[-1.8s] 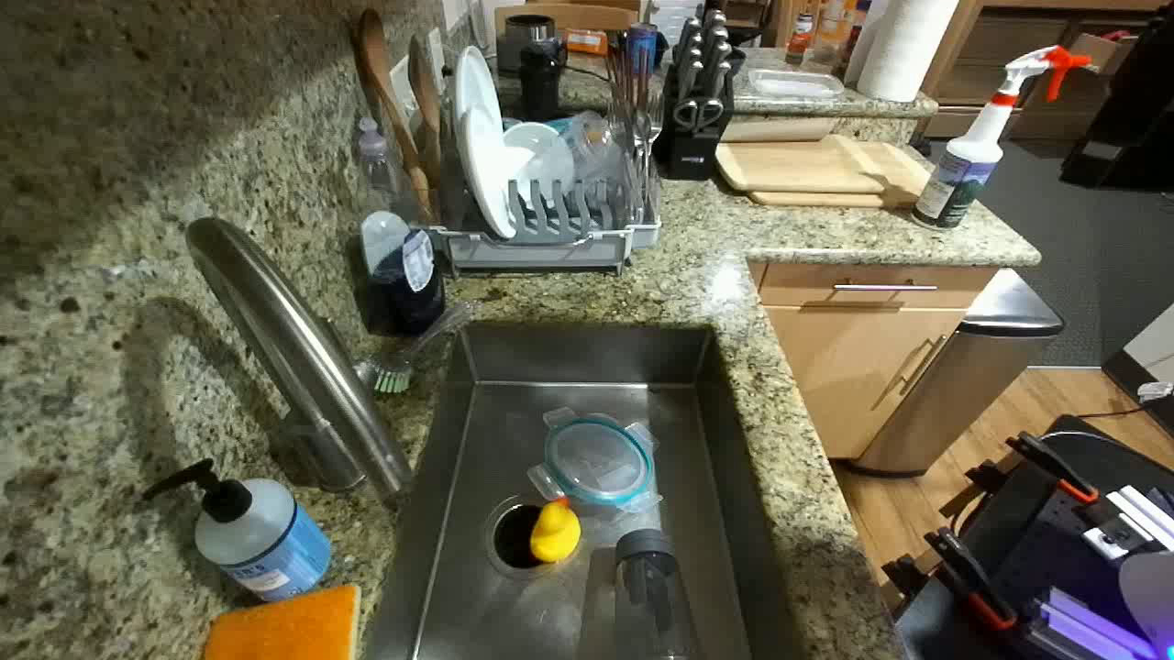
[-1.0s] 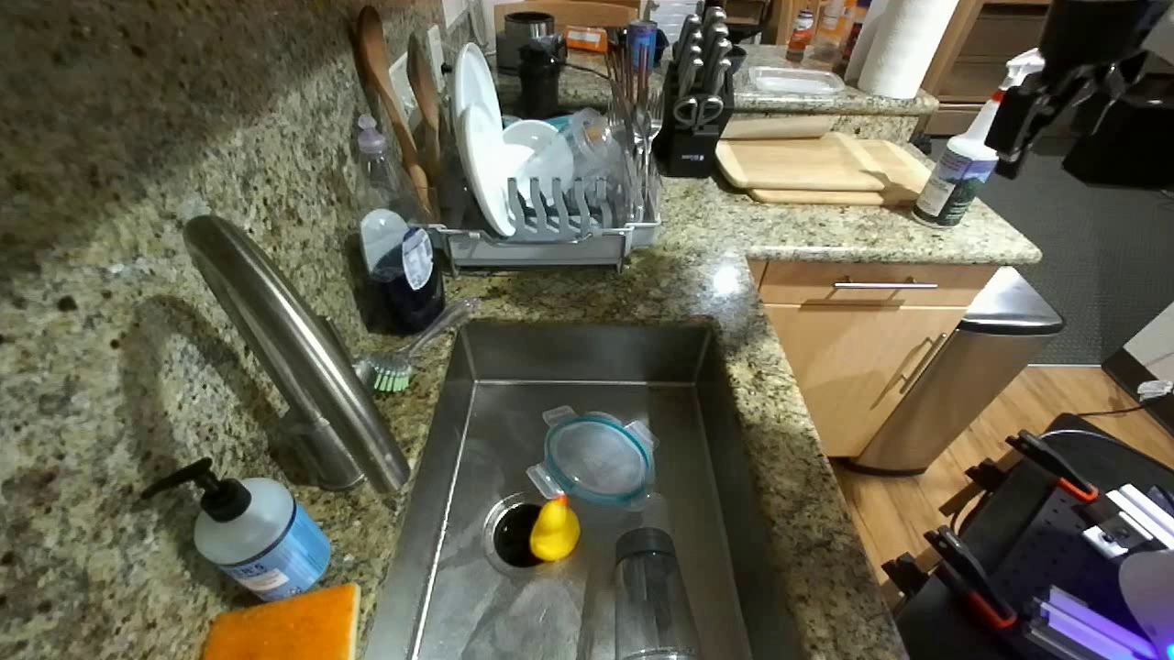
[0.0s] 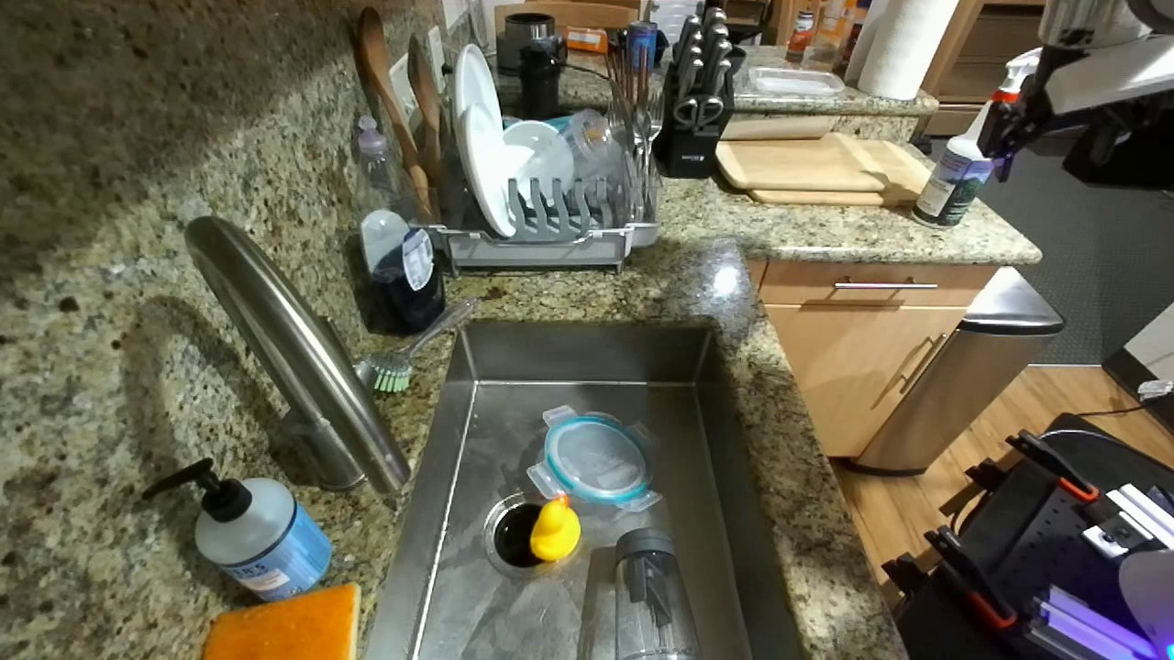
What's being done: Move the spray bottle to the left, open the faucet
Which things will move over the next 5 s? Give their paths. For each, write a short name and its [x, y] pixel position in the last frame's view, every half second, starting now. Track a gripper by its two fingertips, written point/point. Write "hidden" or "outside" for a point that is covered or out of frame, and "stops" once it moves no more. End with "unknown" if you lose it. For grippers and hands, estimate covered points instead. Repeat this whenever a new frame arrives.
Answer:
gripper: [1092, 156]/[1004, 174] [1094, 187]/[1013, 190] [1094, 181]/[1013, 185] [1073, 136]/[1000, 143] [1078, 136]/[1010, 133] [1067, 126]/[1001, 120] [1067, 129]/[1004, 121] [1045, 141]/[986, 131] [1048, 143]/[987, 136] [1021, 163]/[958, 162] [1031, 130]/[967, 131]

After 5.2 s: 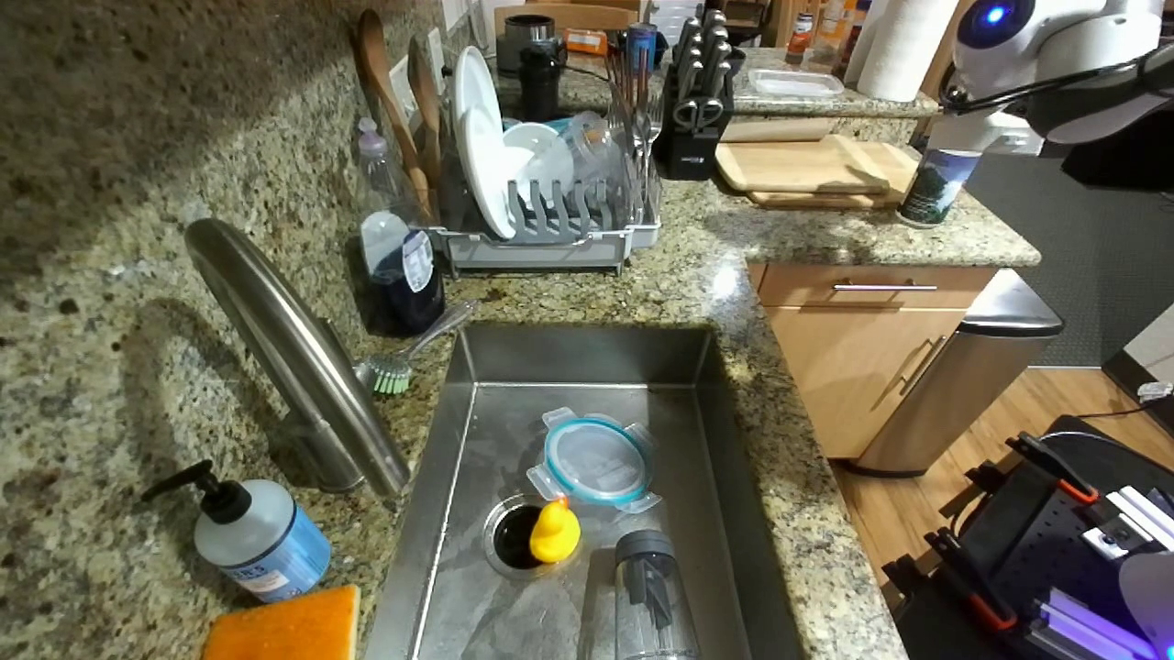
white spray bottle with red trigger: [958, 150] [958, 150] [958, 150] [959, 150] [961, 150] [970, 155] [952, 144] [933, 132] [903, 124] [842, 129] [798, 136]
gripper: [1032, 116]/[968, 116] [1031, 102]/[969, 99] [1041, 89]/[980, 82] [1052, 74]/[994, 64] [1047, 71]/[991, 62] [1034, 70]/[1000, 64] [1025, 68]/[1014, 66] [1006, 62]/[994, 61] [955, 4]/[942, 3] [857, 17]/[845, 18] [823, 30]/[811, 31]

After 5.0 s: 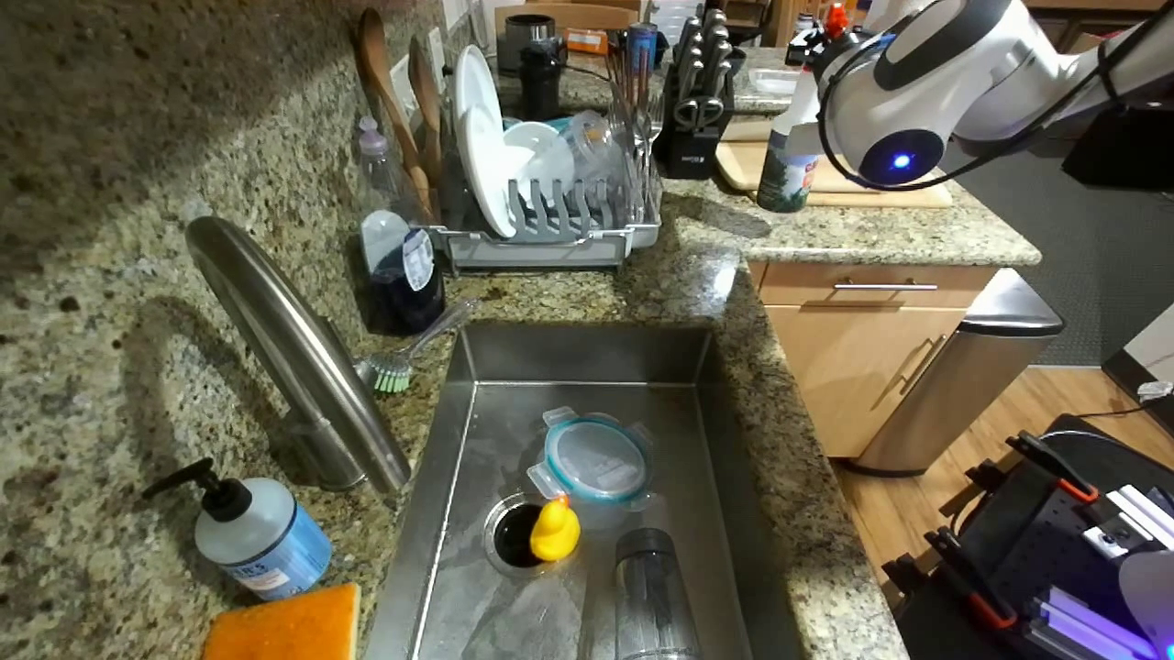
white spray bottle with red trigger: [798, 136] [808, 134] [763, 140] [707, 157] [703, 174] [778, 162] [750, 110] [778, 144] [796, 155] stops
gripper: [823, 30]/[811, 31] [854, 35]/[842, 35] [772, 29]/[761, 31] [713, 49]/[702, 51] [697, 75]/[687, 80] [797, 60]/[786, 61] [789, 5]/[778, 4] [823, 64]/[813, 63] [842, 63]/[832, 62] [813, 64]/[803, 65] [823, 63]/[811, 64]

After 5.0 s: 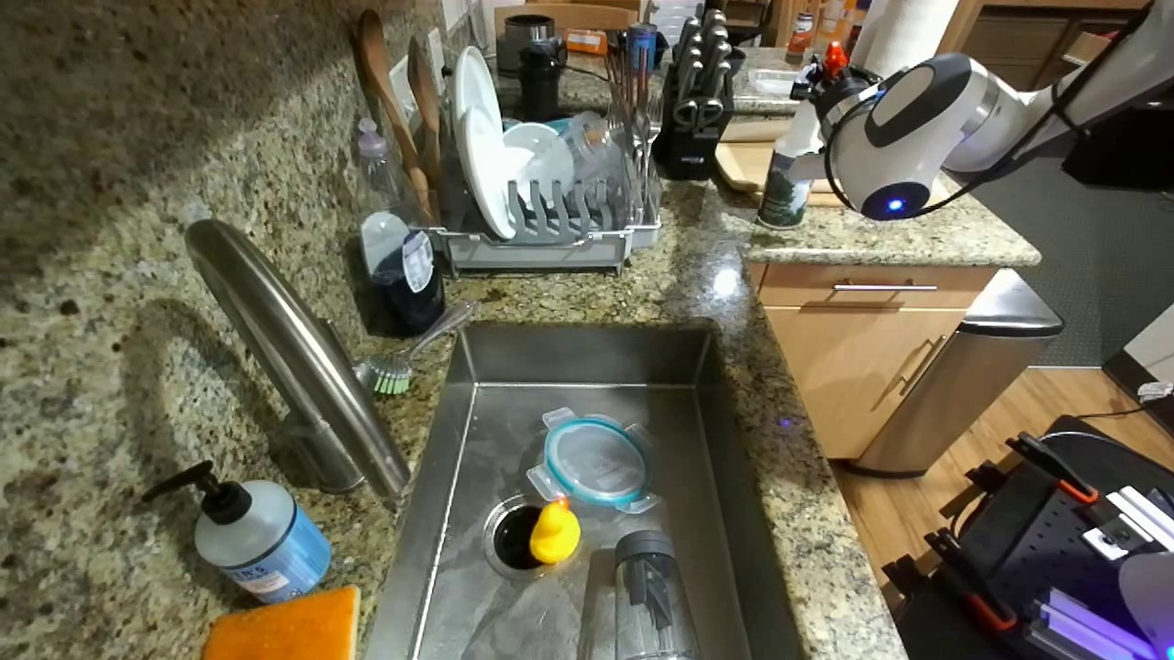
gripper: [823, 63]/[811, 64] [841, 90]/[803, 91] [828, 124]/[780, 121] [814, 163]/[769, 153] [775, 242]/[730, 240] [697, 214]/[652, 222] [695, 115]/[647, 114] [664, 185]/[622, 180] [579, 294]/[539, 305] [544, 246]/[512, 277] [465, 247]/[436, 283]

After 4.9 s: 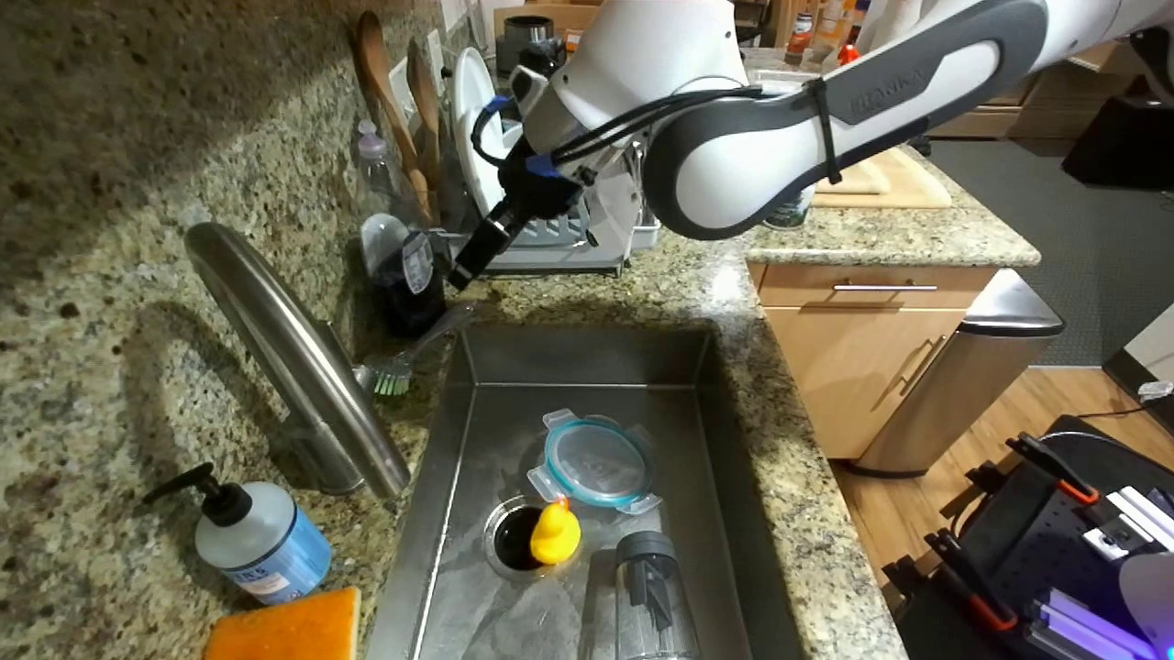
gripper: [487, 242]/[458, 276] [452, 248]/[426, 283] [460, 286]/[438, 319] [415, 319]/[409, 366] [370, 313]/[367, 368] [372, 297]/[365, 350] [367, 302]/[359, 353] [379, 296]/[371, 347] [358, 295]/[348, 346] [358, 297]/[347, 348] [364, 311]/[355, 356]

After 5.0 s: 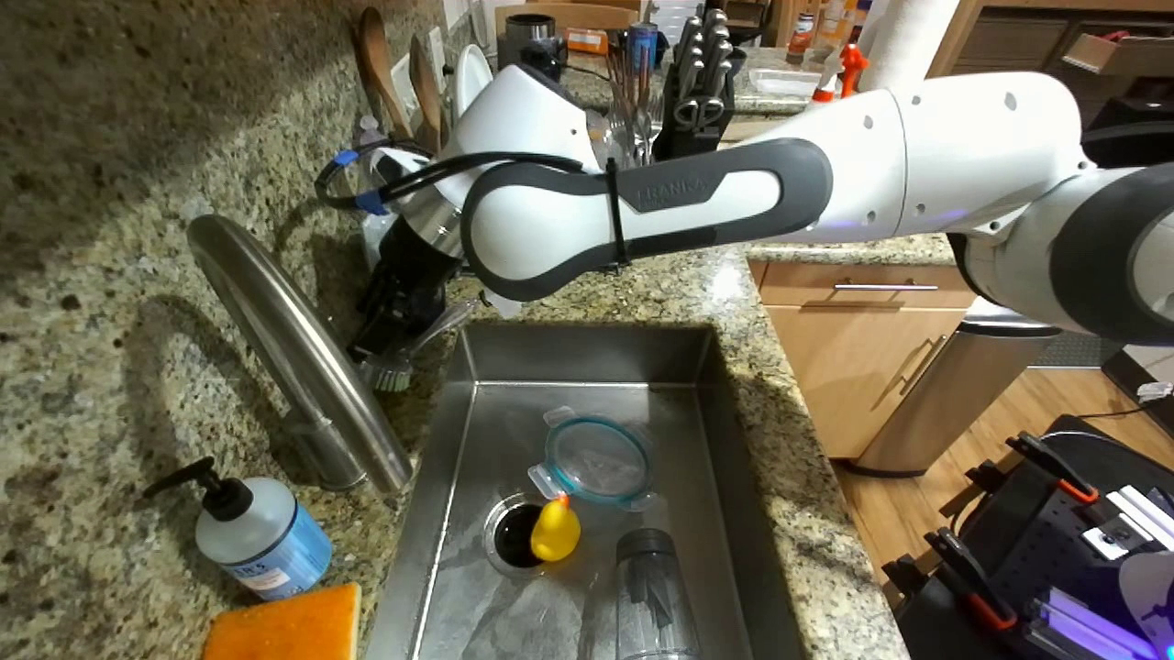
steel faucet handle: [319, 368] [319, 368] [319, 368] [321, 368] [327, 370] [335, 371] [341, 373] [345, 374] stops
gripper: [364, 311]/[355, 356] [342, 334]/[339, 353] [330, 342]/[329, 349] [330, 342]/[328, 348] [332, 340]/[330, 347] [341, 339]/[339, 346] [362, 342]/[359, 348] [412, 335]/[409, 341] [559, 205]/[550, 217] [507, 196]/[469, 227] [429, 212]/[364, 230]

